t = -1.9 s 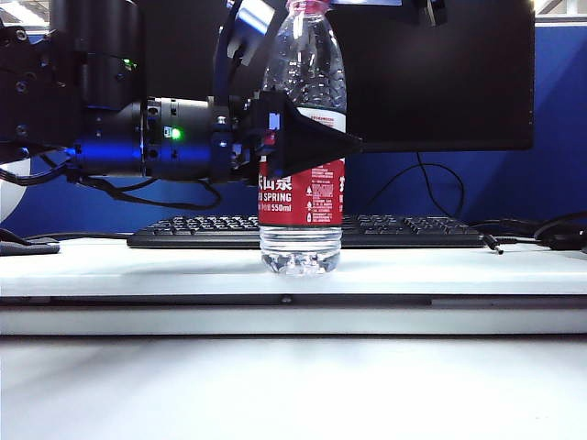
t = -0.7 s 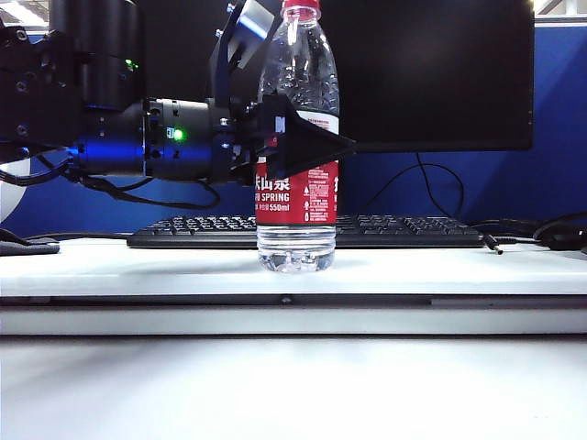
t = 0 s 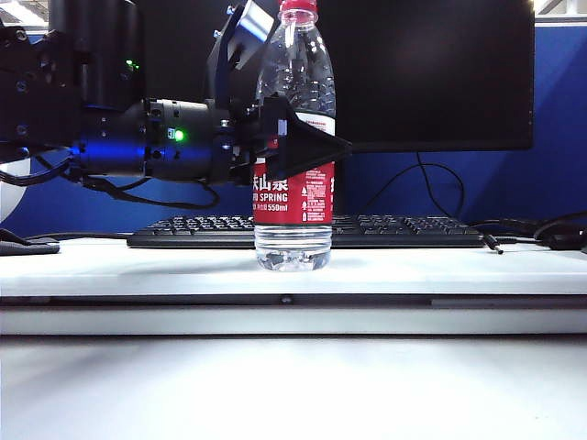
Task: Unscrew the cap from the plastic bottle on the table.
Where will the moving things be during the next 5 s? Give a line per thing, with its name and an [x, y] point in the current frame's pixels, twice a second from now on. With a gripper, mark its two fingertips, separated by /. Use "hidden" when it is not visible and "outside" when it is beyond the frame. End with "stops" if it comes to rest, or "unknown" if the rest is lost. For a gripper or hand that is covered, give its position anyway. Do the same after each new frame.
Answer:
red bottle cap: [298, 3] [298, 3] [298, 3] [324, 56] [416, 234] [440, 243] [445, 246] stops
robot's left gripper: [327, 154]/[354, 148] [327, 154]/[354, 148] [327, 154]/[354, 148] [327, 154]/[354, 148] [327, 154]/[354, 148] [326, 155]/[353, 148] [325, 155]/[352, 149] [318, 161]/[350, 156] [311, 169]/[357, 163] [311, 147]/[357, 140] [304, 90]/[352, 73]

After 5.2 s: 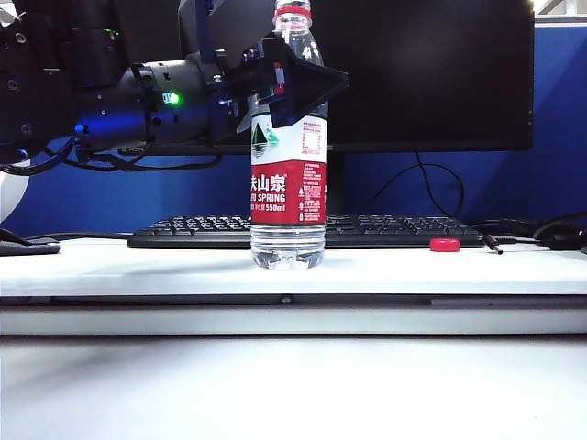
robot's left gripper: [304, 89]/[352, 73] [295, 40]/[343, 14] [291, 7]/outside outside outside outside outside outside outside outside outside

